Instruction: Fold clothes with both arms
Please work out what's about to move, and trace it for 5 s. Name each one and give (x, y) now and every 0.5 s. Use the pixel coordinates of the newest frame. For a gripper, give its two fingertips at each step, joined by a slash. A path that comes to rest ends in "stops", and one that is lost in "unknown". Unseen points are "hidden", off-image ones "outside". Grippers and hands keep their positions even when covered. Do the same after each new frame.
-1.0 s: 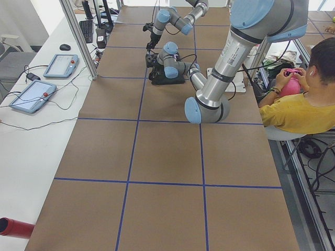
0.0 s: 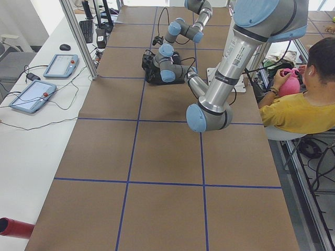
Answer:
black garment: (163, 70) (163, 70) (163, 70) (161, 68) (156, 64) (151, 60) stops
robot's left gripper: (150, 80)/(151, 69) (150, 80)/(151, 69) (150, 83)/(151, 72) (150, 81)/(152, 70) (150, 81)/(152, 70) (151, 82)/(152, 71) (152, 81)/(155, 70) (144, 88)/(149, 78) (136, 116)/(142, 105) (140, 142)/(147, 127) (149, 151)/(154, 135)
robot's right gripper: (157, 66)/(161, 60) (156, 66)/(158, 62) (160, 66)/(160, 65) (153, 59)/(153, 59) (144, 51)/(144, 51) (142, 52)/(143, 47) (138, 45)/(140, 38) (147, 24)/(147, 18) (160, 4)/outside outside (169, 5)/outside

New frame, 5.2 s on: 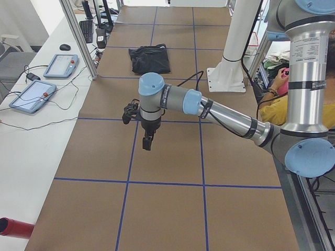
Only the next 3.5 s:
robot's left gripper: (150, 154)/(155, 137) (149, 153)/(154, 136) (150, 153)/(154, 136) (150, 154)/(154, 137) (152, 157)/(155, 140) (152, 160)/(156, 143) stops

